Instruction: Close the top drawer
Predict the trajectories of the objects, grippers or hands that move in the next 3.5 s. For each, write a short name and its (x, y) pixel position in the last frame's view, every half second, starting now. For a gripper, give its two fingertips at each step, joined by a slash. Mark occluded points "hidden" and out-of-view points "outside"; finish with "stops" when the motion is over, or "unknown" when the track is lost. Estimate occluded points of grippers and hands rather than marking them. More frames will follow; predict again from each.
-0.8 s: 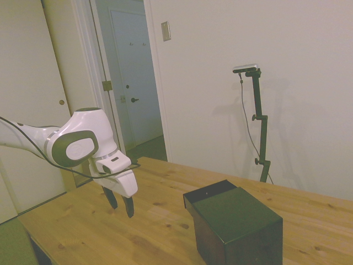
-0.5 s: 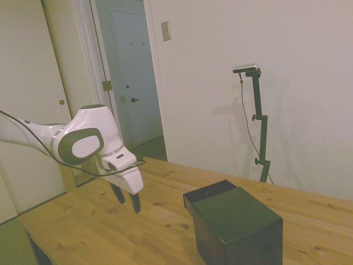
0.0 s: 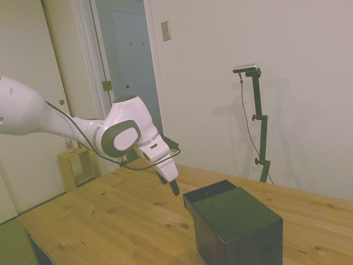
black top drawer: (223, 209) (223, 209) (223, 209) (223, 209) (224, 209) (227, 211) (232, 216) (234, 218)
gripper: (176, 193)/(165, 183) (194, 186)/(184, 174) (196, 188)/(187, 176) (196, 190)/(189, 181) (195, 191)/(193, 188) (198, 196)/(198, 196) (197, 203)/(197, 203) (190, 209)/(190, 209)

